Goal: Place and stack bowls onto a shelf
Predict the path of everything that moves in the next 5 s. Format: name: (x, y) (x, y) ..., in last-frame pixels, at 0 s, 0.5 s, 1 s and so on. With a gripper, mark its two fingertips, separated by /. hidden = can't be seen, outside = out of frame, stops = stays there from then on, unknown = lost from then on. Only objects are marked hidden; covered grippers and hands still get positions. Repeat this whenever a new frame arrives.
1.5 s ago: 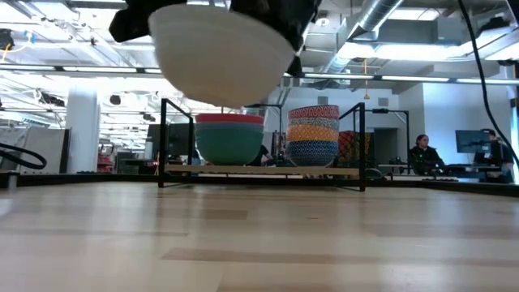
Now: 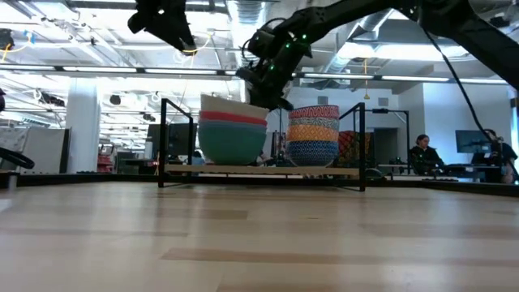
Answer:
left gripper: (182, 51)/(195, 49) (180, 48)/(193, 43) (179, 45)/(191, 38) outside outside outside outside (132, 57)/(134, 54) (128, 61)/(130, 58) (131, 66)/(132, 63) (135, 76)/(136, 73)
right gripper: (252, 115)/(259, 119) (252, 88)/(260, 95) (252, 61)/(261, 71) outside outside outside outside (389, 32)/(389, 36) (403, 31)/(403, 35) (416, 39)/(417, 43) (420, 41)/(420, 45)

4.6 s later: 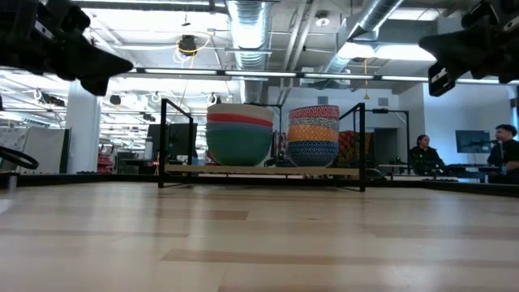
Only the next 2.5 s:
left gripper: (131, 67)/(133, 64) (135, 77)/(137, 73) stops
right gripper: (418, 41)/(419, 45) (419, 42)/(419, 46) (419, 52)/(419, 56) (418, 61)/(418, 65) stops

